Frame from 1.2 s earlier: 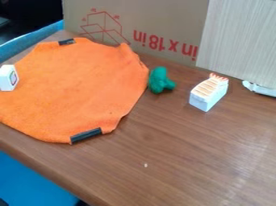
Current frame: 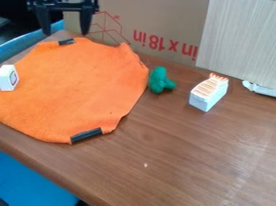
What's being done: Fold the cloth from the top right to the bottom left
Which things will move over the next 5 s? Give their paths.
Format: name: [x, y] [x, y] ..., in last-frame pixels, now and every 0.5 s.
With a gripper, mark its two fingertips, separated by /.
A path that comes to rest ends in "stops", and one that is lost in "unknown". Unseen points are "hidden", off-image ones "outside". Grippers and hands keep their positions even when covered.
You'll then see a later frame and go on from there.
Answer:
orange cloth: [71, 88] [71, 88] [71, 88] [71, 88] [71, 88] [71, 88] [71, 88] [70, 88] [62, 87] [51, 91] [41, 91]
black robot gripper: [47, 35]/[85, 35] [93, 40]/[127, 39] [112, 46]/[143, 44] [120, 53]/[148, 52] [123, 62]/[151, 62] [129, 69]/[151, 69] [137, 75]/[151, 74] [131, 66]/[139, 65] [103, 37]/[110, 36] [66, 33]/[74, 32] outside

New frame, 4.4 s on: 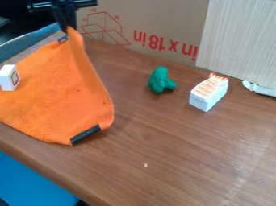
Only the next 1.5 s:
orange cloth: [53, 92] [43, 91] [33, 90] [23, 90]

